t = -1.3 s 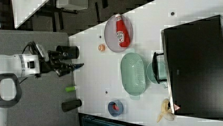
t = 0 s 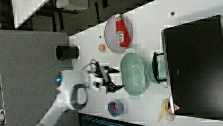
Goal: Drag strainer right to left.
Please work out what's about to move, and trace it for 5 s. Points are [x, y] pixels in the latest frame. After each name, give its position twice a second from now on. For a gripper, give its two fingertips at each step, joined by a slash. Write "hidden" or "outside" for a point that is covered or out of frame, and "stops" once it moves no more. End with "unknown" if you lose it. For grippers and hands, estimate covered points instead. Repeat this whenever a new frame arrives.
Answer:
green oval strainer: [133, 74] [132, 75] [131, 75] [129, 75] [123, 75] [117, 76] [109, 77] [102, 77] [97, 78] [93, 80] [93, 81]
black robot gripper: [120, 71]/[125, 86] [125, 70]/[128, 84] [129, 68]/[132, 82] [128, 67]/[130, 80] [121, 67]/[122, 80] [114, 67]/[115, 80] [108, 69]/[108, 81] [100, 70]/[100, 81] [96, 70]/[96, 81] [93, 72]/[93, 83] [83, 69]/[85, 81]

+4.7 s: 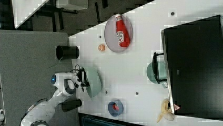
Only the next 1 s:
black robot gripper: [91, 73]/[91, 85] [77, 66]/[80, 78] [63, 58]/[69, 72]

